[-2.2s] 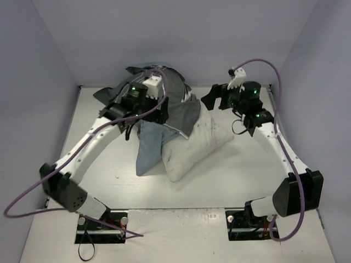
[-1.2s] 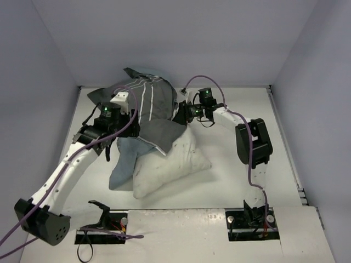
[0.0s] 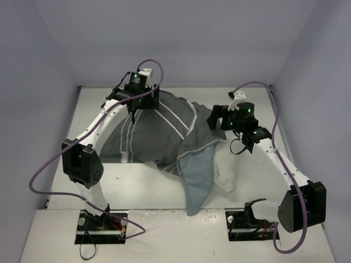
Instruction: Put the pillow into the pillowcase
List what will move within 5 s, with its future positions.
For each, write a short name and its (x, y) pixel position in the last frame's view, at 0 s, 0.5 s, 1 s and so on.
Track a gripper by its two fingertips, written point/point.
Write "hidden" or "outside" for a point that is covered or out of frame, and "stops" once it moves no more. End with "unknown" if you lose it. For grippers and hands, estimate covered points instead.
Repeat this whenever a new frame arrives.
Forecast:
white pillow: (182, 137) (182, 137) (181, 136) (180, 136) (178, 136) (173, 135) (173, 134) (173, 133) (172, 127) (175, 113) (162, 129)
blue-grey pillowcase: (161, 139) (161, 138) (160, 138) (160, 137) (158, 137) (149, 135) (149, 134) (149, 131) (148, 121) (146, 93) (130, 127)
robot's left gripper: (144, 104)/(157, 105) (158, 104)/(158, 104) (144, 99)/(158, 102) (143, 97)/(155, 103) (154, 101)/(154, 101) (190, 107)/(190, 107) (139, 101)/(150, 102) (132, 150)/(143, 149) (142, 137)/(152, 136) (123, 107)/(135, 103) (109, 137)/(123, 135)
robot's right gripper: (208, 120)/(225, 119) (206, 126)/(216, 125) (204, 126)/(213, 124) (202, 126)/(211, 123) (205, 124)/(205, 124) (191, 119)/(191, 119) (187, 115)/(200, 107) (168, 109)/(175, 103) (164, 103)/(164, 103) (146, 125)/(149, 109) (152, 147)/(158, 130)

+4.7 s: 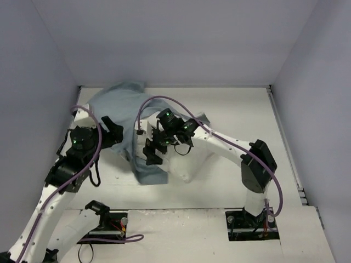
white pillow: (159, 134) (164, 126) (162, 127) (159, 127) (155, 130) stops
blue-grey pillowcase: (132, 123) (129, 130) (123, 132) (119, 133) (113, 130) stops
robot's left gripper: (109, 130)/(122, 126) (120, 132)/(133, 131) (143, 114)/(158, 114) (140, 116)/(155, 119) (139, 117)/(147, 119) (134, 115)/(142, 118) (173, 117)/(173, 117) (161, 125)/(177, 129) (144, 125)/(160, 129) (132, 122)/(148, 125) (141, 129)/(141, 129)
robot's right gripper: (147, 163)/(148, 147) (163, 137)/(173, 120) (190, 131)/(193, 130) (183, 134)/(185, 134) (178, 140)/(180, 139) (178, 142)/(180, 141) (177, 139)/(177, 139) (178, 137)/(178, 137) (179, 138)/(181, 137) (179, 139)/(181, 138) (179, 139)/(179, 139)

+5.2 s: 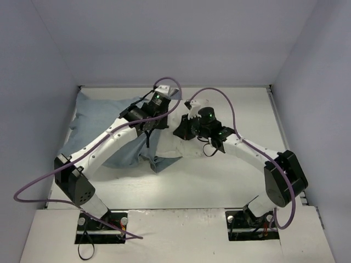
white pillow: (151, 130) (142, 130) (139, 133) (127, 128) (120, 132) (120, 134) (119, 132) (112, 125) stops
blue-grey pillowcase: (117, 131) (111, 130) (108, 131) (102, 128) (100, 132) (100, 133) (99, 132) (95, 129) (94, 127) (94, 128) (101, 129)
robot's left gripper: (165, 123)/(165, 123) (168, 133)/(168, 133) (159, 133)/(159, 133) (176, 123)/(176, 123) (168, 143)/(171, 143) (164, 122)/(181, 127) (165, 131)/(171, 135) (152, 110)/(152, 110) (142, 105)/(142, 105) (141, 108)/(141, 108) (137, 115)/(137, 115)
robot's right gripper: (173, 133)/(173, 133) (163, 143)/(163, 143) (185, 127)/(199, 123) (162, 138)/(162, 138) (163, 146)/(164, 146) (196, 118)/(209, 117) (200, 133)/(213, 134) (176, 139)/(180, 138) (152, 142)/(161, 138) (140, 132)/(146, 130) (169, 124)/(169, 124)

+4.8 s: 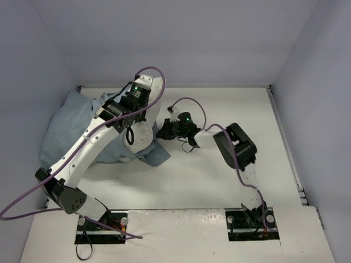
white pillow: (107, 126) (114, 126) (118, 130) (122, 132) (127, 133) (131, 134) (132, 134) (131, 133) (129, 133) (125, 131) (122, 130)
blue-grey pillowcase: (94, 129) (110, 129) (112, 131) (115, 131) (119, 132) (123, 135) (126, 137) (126, 136) (124, 136) (121, 134) (119, 133)
robot's left gripper: (137, 111)/(137, 111) (148, 130)/(148, 130) (155, 140)/(158, 141) (164, 105)/(180, 112) (174, 125)/(174, 125) (174, 129)/(174, 129) (175, 115)/(175, 115) (169, 112)/(183, 119) (173, 139)/(178, 141) (165, 127)/(165, 127) (163, 127)/(163, 127)
robot's right gripper: (156, 135)/(156, 135) (185, 113)/(185, 113) (190, 120)/(190, 120) (188, 128)/(188, 128) (195, 128)/(195, 128) (195, 110)/(195, 110) (193, 115)/(193, 115) (204, 116)/(214, 115) (204, 131)/(214, 132) (187, 132)/(193, 132) (178, 134)/(179, 134)

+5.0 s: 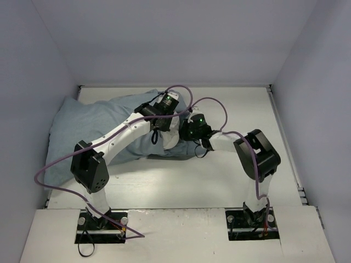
blue-grey pillowcase: (118, 133) (122, 133) (123, 133) (123, 133) (124, 133) (123, 133) (123, 132) (123, 132) (125, 134) stops
robot's left gripper: (162, 127)/(162, 127) (159, 123)/(159, 123) (168, 123)/(168, 123) (171, 122)/(171, 122) (169, 121)/(169, 121) (170, 123)/(170, 123) (170, 123)/(170, 123) (170, 125)/(170, 125) (177, 116)/(177, 116) (149, 106)/(163, 108) (141, 118)/(155, 121)
robot's right gripper: (179, 135)/(179, 135) (192, 129)/(192, 129) (188, 129)/(188, 129) (199, 129)/(203, 129) (184, 137)/(188, 137) (181, 147)/(194, 146) (178, 141)/(189, 141) (192, 133)/(192, 133) (176, 130)/(176, 130) (190, 141)/(203, 137) (185, 121)/(197, 118)

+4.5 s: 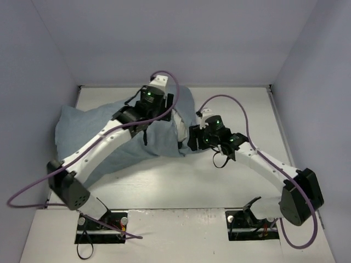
white pillow: (126, 133) (126, 133) (127, 134) (127, 134) (141, 125) (152, 122) (154, 120) (166, 106) (168, 105) stops
blue-grey pillowcase: (126, 135) (127, 136) (128, 136) (130, 135) (141, 127) (151, 123) (153, 122) (167, 108) (169, 107) (171, 107) (172, 106)
robot's left gripper: (154, 108)/(167, 111) (141, 117)/(154, 120) (141, 118)/(155, 121) (141, 119)/(154, 122) (157, 105)/(168, 110) (152, 105)/(167, 110) (115, 135)/(131, 134) (131, 113)/(144, 114) (98, 124)/(103, 123) (97, 145)/(112, 143) (107, 146)/(120, 145)
robot's right gripper: (189, 144)/(199, 141) (188, 120)/(200, 117) (183, 122)/(185, 122) (175, 104)/(175, 104) (210, 120)/(220, 122) (233, 107)/(248, 111) (226, 113)/(237, 113) (238, 128)/(238, 128) (250, 128)/(250, 128) (247, 125)/(247, 125) (244, 124)/(244, 124)

